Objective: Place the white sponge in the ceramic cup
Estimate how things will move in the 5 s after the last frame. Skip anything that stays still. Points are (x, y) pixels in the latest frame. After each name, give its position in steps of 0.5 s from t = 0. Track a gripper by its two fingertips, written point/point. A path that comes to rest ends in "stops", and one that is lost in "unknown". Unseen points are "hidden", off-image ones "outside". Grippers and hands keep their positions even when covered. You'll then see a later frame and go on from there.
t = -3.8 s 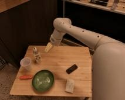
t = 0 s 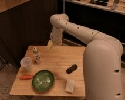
robot's right gripper: (59, 46)/(48, 51) (69, 53)/(58, 58) (70, 70)/(57, 75) (69, 80)/(55, 86) (71, 80)/(58, 86) (71, 83)/(58, 87) (71, 84)/(58, 87) (72, 82)/(59, 85) (72, 80)/(60, 82) (75, 78)/(61, 78) (74, 77)/(61, 76)

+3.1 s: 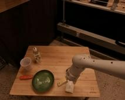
white sponge: (70, 86) (70, 86) (70, 86) (70, 86) (70, 86) (70, 86) (70, 86) (70, 85) (69, 83) (69, 81) (69, 79)
robot's right gripper: (72, 83)/(59, 86) (72, 82)/(59, 84) (73, 80)/(60, 82) (75, 77)/(62, 77) (74, 77)/(60, 76) (75, 78)/(61, 77) (75, 80)/(62, 78) (76, 82)/(62, 80) (76, 84)/(63, 81) (75, 83)/(63, 81) (73, 83)/(65, 82)

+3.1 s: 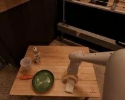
white sponge: (70, 86) (69, 84) (69, 82) (69, 80) (69, 78) (68, 76) (68, 74) (68, 72) (68, 70) (67, 68) (67, 66)
robot's right gripper: (75, 80)/(62, 78) (76, 82)/(62, 80) (76, 84)/(63, 82) (75, 83)/(64, 81) (73, 83)/(65, 81) (70, 79)/(68, 79) (73, 80)/(65, 78) (71, 76)/(67, 75) (71, 72)/(64, 71) (71, 66)/(67, 66) (69, 64)/(65, 64)

